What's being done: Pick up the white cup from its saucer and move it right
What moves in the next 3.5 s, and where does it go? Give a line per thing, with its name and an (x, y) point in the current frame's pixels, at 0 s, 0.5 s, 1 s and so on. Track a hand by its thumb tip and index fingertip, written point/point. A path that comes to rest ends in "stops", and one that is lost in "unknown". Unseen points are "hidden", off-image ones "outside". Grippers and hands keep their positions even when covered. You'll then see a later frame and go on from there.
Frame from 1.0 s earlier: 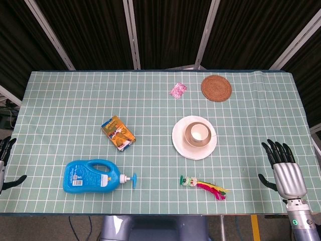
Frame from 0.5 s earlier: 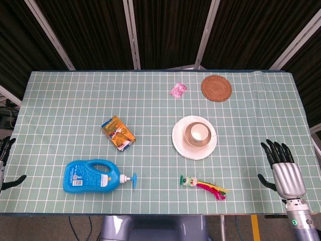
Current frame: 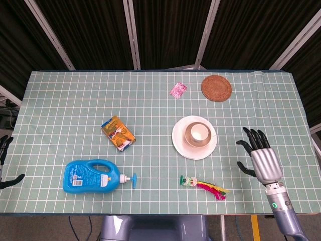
white cup: (199, 133) (199, 133) (199, 133) (199, 133) (208, 131) (239, 127) (244, 139) (243, 144)
right robot hand: (238, 162)/(237, 143) (208, 147)/(207, 137) (204, 144)/(204, 136) (205, 142)/(204, 137) (212, 138)/(212, 135) (244, 134)/(244, 131) (248, 146)/(249, 141) (245, 153)/(247, 133)

